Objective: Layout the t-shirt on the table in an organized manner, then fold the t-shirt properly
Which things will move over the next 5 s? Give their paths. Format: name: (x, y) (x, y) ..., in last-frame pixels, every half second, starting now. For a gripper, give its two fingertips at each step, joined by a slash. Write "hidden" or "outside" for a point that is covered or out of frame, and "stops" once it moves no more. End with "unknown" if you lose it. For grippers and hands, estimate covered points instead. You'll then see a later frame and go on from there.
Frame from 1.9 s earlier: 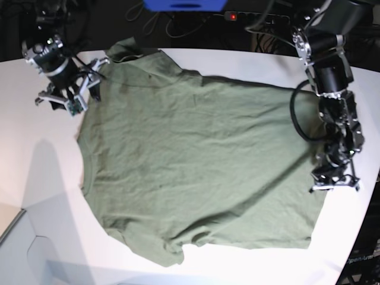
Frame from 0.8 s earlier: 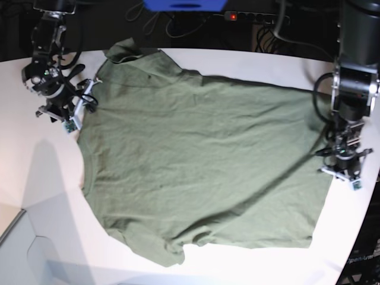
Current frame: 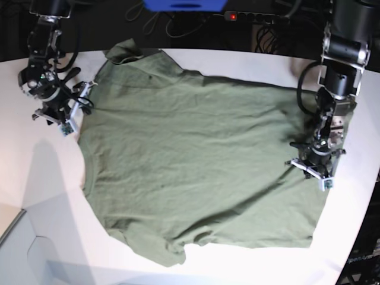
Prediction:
green t-shirt: (197, 158) (227, 153) (227, 153) (227, 153) (218, 154) (214, 156) (204, 148) (197, 144) (201, 139) (203, 137) (203, 137)
robot's left gripper: (310, 172)/(306, 173) (336, 169)/(332, 169) (331, 169)/(327, 169) (327, 165)/(323, 166) (331, 159)/(327, 159) (333, 161)/(328, 161) (342, 181)/(338, 182) (303, 179)/(299, 180) (339, 176)/(334, 177) (330, 192)/(325, 193) (299, 163)/(294, 163)
robot's right gripper: (88, 116)/(73, 123) (75, 118)/(61, 124) (121, 139)/(113, 144) (142, 123)/(141, 123) (110, 118)/(109, 118) (95, 119)/(94, 119) (85, 112)/(84, 112) (82, 103)/(82, 103) (82, 103)/(82, 103) (84, 104)/(84, 105) (81, 133)/(81, 133)

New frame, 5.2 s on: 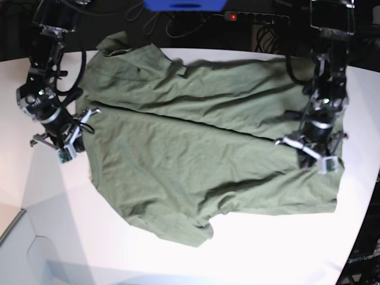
robot's left gripper: (303, 168)/(298, 168) (319, 105)/(314, 105) (337, 90)/(335, 90) (325, 94)/(324, 95) (341, 104)/(340, 104) (333, 89)/(333, 89) (341, 98)/(330, 100) (306, 131)/(300, 133) (311, 153)/(306, 154) (339, 124)/(334, 125) (345, 97)/(340, 98)
robot's right gripper: (82, 150)/(82, 150) (103, 147)/(103, 147) (109, 150)/(109, 151) (78, 152)/(78, 152) (105, 148)/(105, 148) (101, 161)/(101, 161) (101, 168)/(97, 169) (99, 166)/(95, 166) (86, 180)/(82, 180) (64, 181)/(60, 181) (102, 137)/(97, 138)

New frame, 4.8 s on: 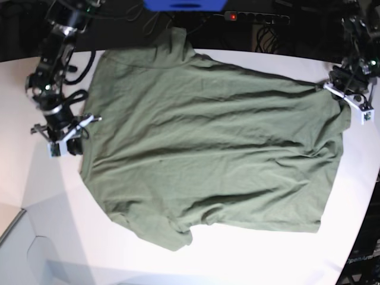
green t-shirt: (204, 141) (204, 141) (177, 153) (177, 153) (178, 157) (179, 158) (179, 158) (180, 158) (188, 158) (186, 160) (184, 162)
robot's left gripper: (339, 97)/(334, 98) (348, 103)/(342, 104) (343, 100)/(338, 101) (290, 107)/(284, 107) (309, 140)/(304, 141) (325, 179)/(318, 179) (340, 99)/(321, 103) (310, 113)/(293, 117) (315, 133)/(314, 133) (277, 154)/(276, 154) (290, 169)/(265, 159)
robot's right gripper: (82, 156)/(77, 157) (123, 111)/(119, 112) (77, 158)/(73, 158) (85, 156)/(81, 157) (80, 136)/(75, 137) (73, 127)/(68, 128) (78, 129)/(74, 129) (78, 127)/(74, 128) (74, 129)/(69, 130) stops

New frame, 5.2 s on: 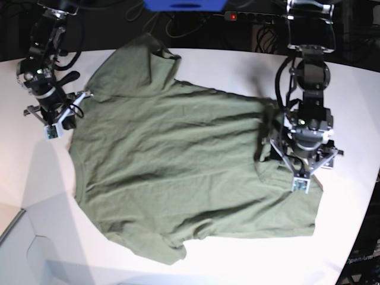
green t-shirt: (183, 162) (183, 162) (182, 162) (182, 162) (183, 162) (204, 148) (215, 141) (215, 141) (215, 141) (215, 141) (210, 143)
robot's left gripper: (308, 166)/(282, 161) (291, 158)/(267, 157) (276, 163)/(252, 166) (272, 165)/(263, 166) (302, 178)/(302, 178) (362, 102)/(362, 102) (355, 90)/(355, 91) (355, 91)/(355, 92) (357, 92)/(357, 92) (349, 95)/(349, 95) (351, 96)/(350, 96)
robot's right gripper: (74, 128)/(69, 129) (74, 128)/(70, 129) (74, 129)/(70, 130) (75, 132)/(71, 133) (76, 131)/(72, 132) (83, 133)/(79, 134) (93, 118)/(88, 120) (119, 87)/(96, 96) (124, 68)/(100, 75) (127, 69)/(107, 74) (93, 73)/(91, 74)

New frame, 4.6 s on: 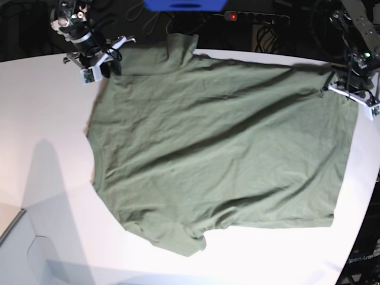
green t-shirt: (215, 141) (208, 143) (201, 145) (197, 154) (198, 158) (201, 160) stops
robot's left gripper: (347, 96)/(347, 96) (349, 95)/(348, 95) (351, 99)/(350, 99) (364, 116)/(363, 116) (355, 114)/(355, 114) (355, 128)/(354, 128) (351, 129)/(351, 129) (348, 126)/(347, 126) (351, 125)/(345, 130) (359, 123)/(348, 130) (349, 90)/(340, 97)
robot's right gripper: (120, 70)/(113, 72) (90, 75)/(88, 75) (86, 85)/(84, 85) (85, 127)/(83, 127) (90, 140)/(88, 140) (104, 152)/(103, 152) (104, 161)/(103, 162) (104, 170)/(103, 171) (103, 162)/(100, 163) (97, 167)/(77, 171) (97, 156)/(77, 159)

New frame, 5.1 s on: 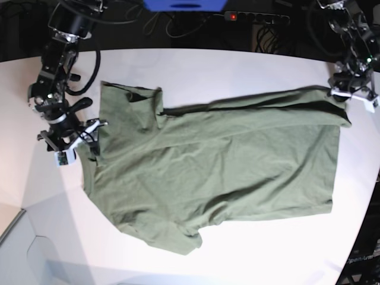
green t-shirt: (202, 162) (202, 162) (202, 162) (202, 162) (195, 160) (188, 164) (186, 175) (188, 181) (193, 167) (199, 157) (202, 150)
robot's left gripper: (346, 95)/(337, 101) (340, 102)/(331, 109) (332, 110)/(331, 111) (333, 112)/(332, 113) (334, 124)/(333, 125) (342, 149)/(341, 150) (344, 171)/(343, 172) (337, 170)/(336, 171) (358, 148)/(357, 148) (348, 122)/(346, 123) (345, 108)/(344, 109)
robot's right gripper: (97, 156)/(77, 159) (96, 156)/(76, 159) (78, 156)/(58, 157) (85, 142)/(67, 143) (76, 134)/(74, 134) (62, 128)/(59, 129) (50, 156)/(48, 157) (55, 149)/(53, 150) (53, 141)/(51, 142) (73, 116)/(70, 117) (80, 114)/(74, 116)

